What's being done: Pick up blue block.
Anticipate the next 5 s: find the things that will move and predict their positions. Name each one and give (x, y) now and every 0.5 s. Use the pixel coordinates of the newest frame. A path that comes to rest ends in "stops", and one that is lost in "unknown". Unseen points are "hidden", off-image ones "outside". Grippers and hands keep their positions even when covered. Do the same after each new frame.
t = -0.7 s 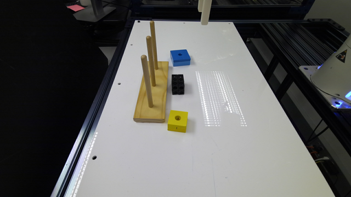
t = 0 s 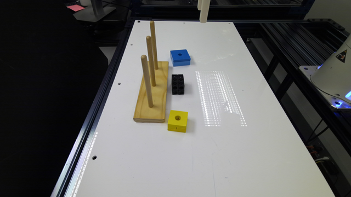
gripper: (201, 18) (196, 14) (188, 13) (188, 10) (189, 9) (185, 29) (184, 42) (184, 43) (185, 51) (184, 60) (180, 59)

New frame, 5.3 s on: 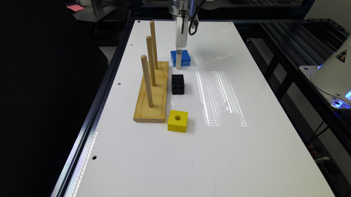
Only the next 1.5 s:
blue block: (180, 58) (180, 59) (180, 50) (180, 43)
gripper: (180, 61) (180, 61) (180, 57) (180, 43)

